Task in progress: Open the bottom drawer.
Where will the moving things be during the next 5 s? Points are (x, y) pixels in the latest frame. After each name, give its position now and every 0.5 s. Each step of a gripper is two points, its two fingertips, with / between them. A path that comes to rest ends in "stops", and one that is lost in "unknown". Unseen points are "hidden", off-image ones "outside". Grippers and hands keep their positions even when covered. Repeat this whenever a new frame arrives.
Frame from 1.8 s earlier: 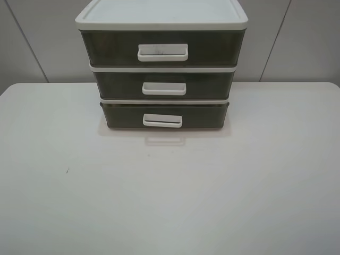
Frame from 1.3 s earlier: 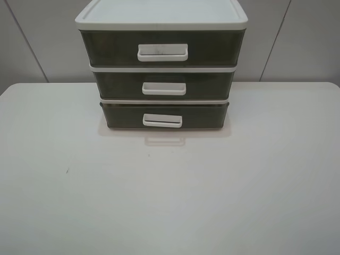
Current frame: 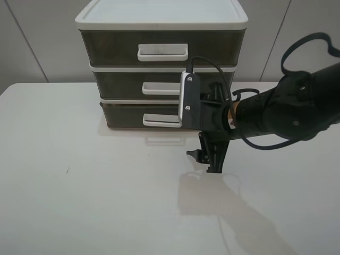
translucent brown drawer with white handle: (165, 114) (165, 114) (165, 114) (165, 114) (165, 114) (165, 114) (165, 114) (164, 115) (164, 116) (165, 125) (161, 130)
black robot gripper: (187, 153)/(189, 108) (176, 160)/(177, 118) (168, 149)/(170, 111) (165, 148)/(166, 112) (164, 149)/(165, 112) (164, 150)/(165, 113) (161, 149)/(162, 116) (161, 138)/(161, 120) (160, 129)/(160, 123) (165, 142)/(165, 137) (158, 155)/(158, 149)

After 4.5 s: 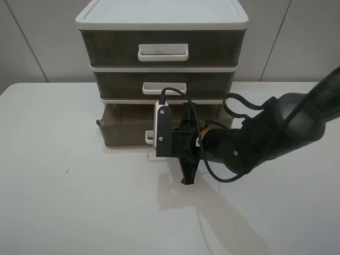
translucent brown drawer with white handle: (165, 125) (162, 130) (162, 133) (163, 136) stops
black robot gripper: (165, 143)/(165, 138) (158, 155)/(158, 149) (159, 161)/(159, 155) (160, 167)/(160, 161) (161, 177)/(161, 160) (156, 167)/(168, 134) (150, 141)/(178, 105) outside outside outside outside

